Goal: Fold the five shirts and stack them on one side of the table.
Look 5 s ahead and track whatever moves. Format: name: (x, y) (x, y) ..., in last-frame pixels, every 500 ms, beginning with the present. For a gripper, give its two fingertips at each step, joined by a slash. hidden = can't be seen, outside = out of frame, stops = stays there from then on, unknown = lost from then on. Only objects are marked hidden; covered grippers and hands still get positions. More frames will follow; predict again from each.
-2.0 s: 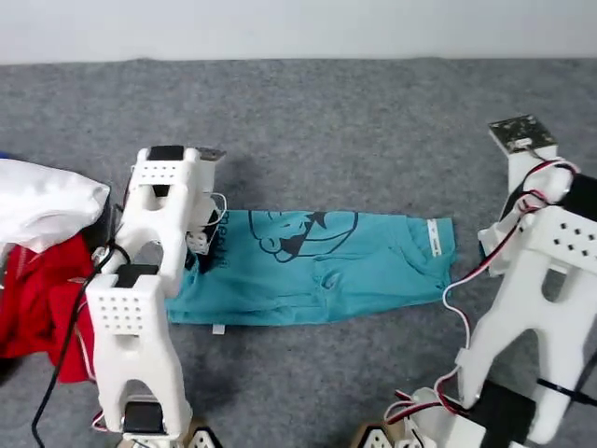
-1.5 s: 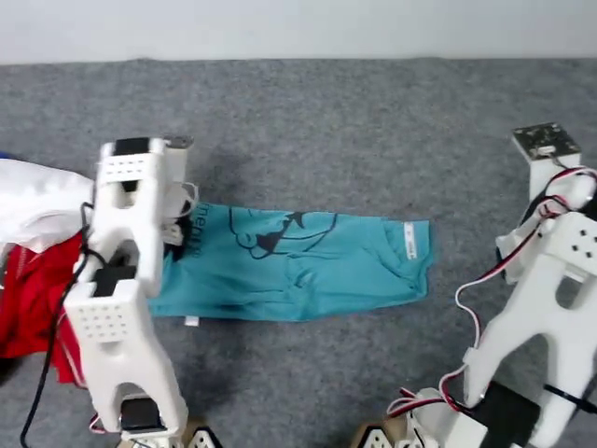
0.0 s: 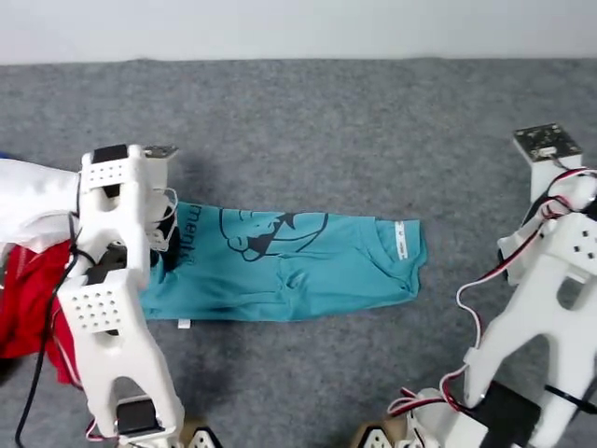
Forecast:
teal printed shirt: (275, 263) (296, 263) (318, 262) (332, 263) (341, 264) (343, 266) (343, 268) (342, 270) (342, 273) (342, 277) (342, 279)
left gripper: (155, 264)/(164, 266) (215, 250)/(223, 252) (274, 235)/(282, 239) (329, 243)/(336, 247) (378, 269)/(385, 274) (387, 287)/(394, 292) (371, 293)/(378, 298) (354, 299)/(362, 304) (343, 298)/(351, 302) (336, 292)/(344, 296) (308, 274)/(319, 278)
right gripper: (511, 280)/(503, 269) (511, 280)/(503, 269) (511, 280)/(503, 269) (514, 292)/(506, 284) (516, 298)/(508, 291) (517, 298)/(509, 292) (517, 300)/(509, 293) (518, 301)/(509, 294) (518, 300)/(510, 294) (519, 298)/(511, 292) (504, 292)/(496, 284)

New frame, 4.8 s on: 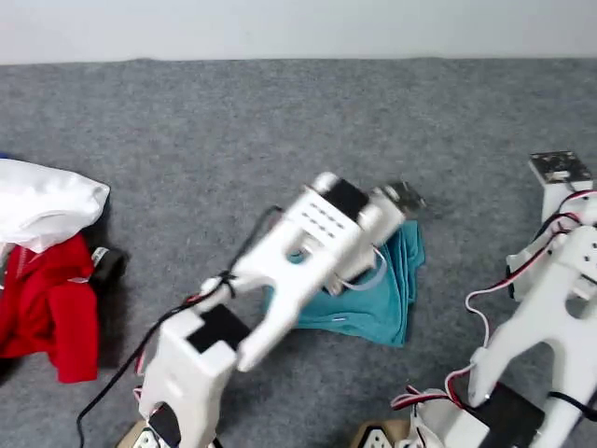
teal printed shirt: (342, 279) (342, 279) (342, 279) (342, 279) (342, 279) (342, 279) (346, 275) (350, 269) (354, 264) stops
left gripper: (331, 288)/(340, 292) (274, 253)/(287, 257) (216, 218)/(235, 221) (179, 206)/(200, 208) (156, 208)/(176, 209) (133, 210)/(153, 210) (130, 213)/(150, 213) (132, 216)/(151, 216) (133, 219)/(153, 219) (160, 213)/(180, 214) (187, 206)/(207, 209)
right gripper: (520, 297)/(511, 290) (482, 284)/(473, 275) (444, 270)/(435, 261) (418, 259)/(409, 251) (400, 250)/(390, 244) (381, 240)/(371, 237) (387, 234)/(377, 231) (399, 230)/(390, 226) (410, 225)/(402, 220) (411, 227)/(403, 223) (412, 230)/(404, 225)

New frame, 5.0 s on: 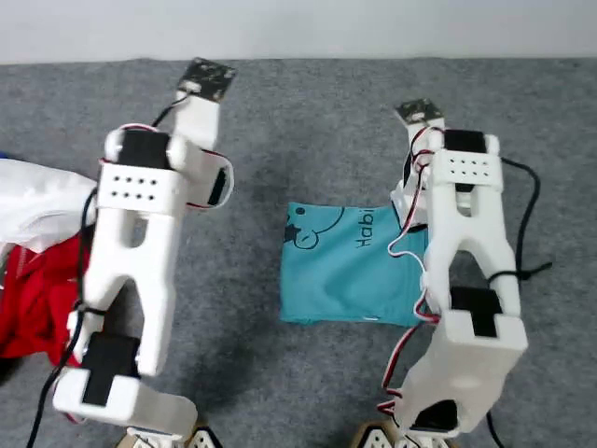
teal printed shirt: (354, 264) (354, 264) (352, 265) (348, 265) (346, 264) (346, 264) (346, 264) (364, 253) (381, 239) (375, 227) (375, 227)
left gripper: (187, 206)/(207, 209) (231, 200)/(251, 204) (270, 208)/(286, 212) (289, 218)/(304, 219) (259, 206)/(274, 207) (172, 211)/(185, 209) (149, 213)/(162, 209) (149, 213)/(162, 209) (149, 213)/(162, 209) (150, 215)/(163, 212) (153, 225)/(165, 222)
right gripper: (412, 230)/(404, 225) (429, 230)/(420, 225) (458, 239)/(448, 234) (482, 251)/(472, 246) (452, 249)/(442, 244) (396, 248)/(386, 245) (422, 256)/(370, 261) (420, 241)/(390, 241) (417, 219)/(407, 215) (407, 194)/(394, 187) (420, 187)/(391, 179)

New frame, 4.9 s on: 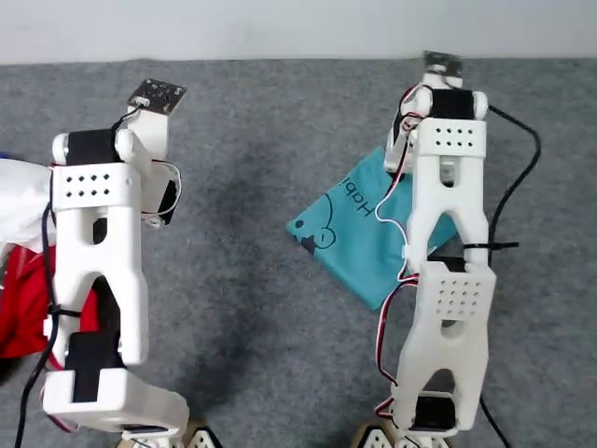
teal printed shirt: (375, 227) (375, 227) (375, 227) (375, 227) (391, 227) (471, 233) (532, 246) (551, 262) (552, 267) stops
right gripper: (420, 180)/(394, 174) (421, 214)/(378, 200) (415, 240)/(368, 221) (406, 239)/(370, 222) (410, 226)/(397, 222) (499, 228)/(488, 224) (566, 239)/(556, 234) (589, 251)/(574, 241) (575, 241)/(550, 226) (537, 223)/(509, 213) (536, 211)/(513, 198)

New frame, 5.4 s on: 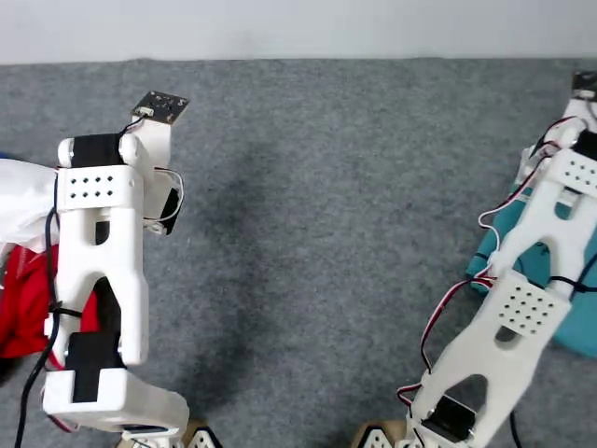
left gripper: (156, 232)/(168, 232) (156, 232)/(168, 232) (156, 232)/(168, 232) (156, 232)/(168, 232) (156, 232)/(168, 232) (156, 232)/(168, 232) (151, 235)/(163, 234) (126, 246)/(140, 245) (101, 257)/(116, 255) (84, 278)/(100, 275) (93, 317)/(109, 314)
right gripper: (542, 201)/(522, 188) (538, 210)/(520, 197) (543, 215)/(527, 203) (540, 211)/(525, 201) (536, 213)/(521, 203) (531, 207)/(516, 197) (525, 197)/(511, 188) (518, 197)/(504, 188) (512, 196)/(498, 189) (502, 209)/(488, 202) (479, 271)/(466, 265)

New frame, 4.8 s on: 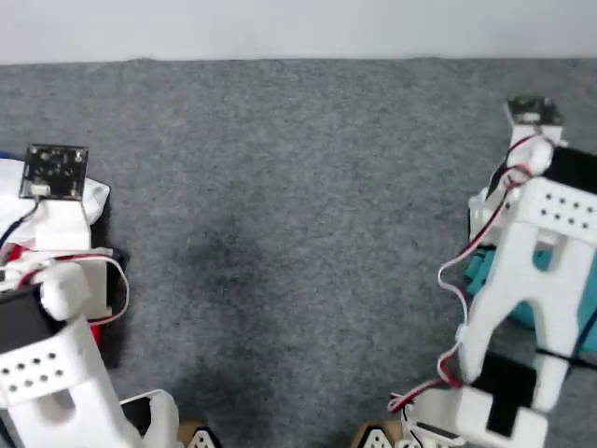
red shirt: (45, 302) (45, 302) (45, 302) (45, 302) (45, 302) (42, 297) (37, 290) (27, 216) (26, 210) (28, 225) (169, 161)
white shirt: (42, 203) (42, 203) (42, 203) (42, 203) (42, 203) (42, 203) (42, 198) (35, 187) (33, 188) (33, 192) (33, 193)
dark olive shirt: (65, 292) (65, 292) (65, 292) (65, 292) (65, 292) (65, 292) (67, 284) (73, 241) (85, 236) (98, 243) (101, 245)
left gripper: (91, 315)/(107, 312) (95, 321)/(111, 318) (96, 323)/(112, 320) (73, 312)/(102, 306) (49, 301)/(92, 292) (52, 293)/(72, 289) (42, 273)/(54, 270) (8, 205)/(18, 200) outside outside (163, 40)/(178, 37)
right gripper: (487, 246)/(474, 241) (466, 307)/(453, 302) (456, 331)/(444, 328) (451, 332)/(439, 328) (446, 333)/(434, 329) stops

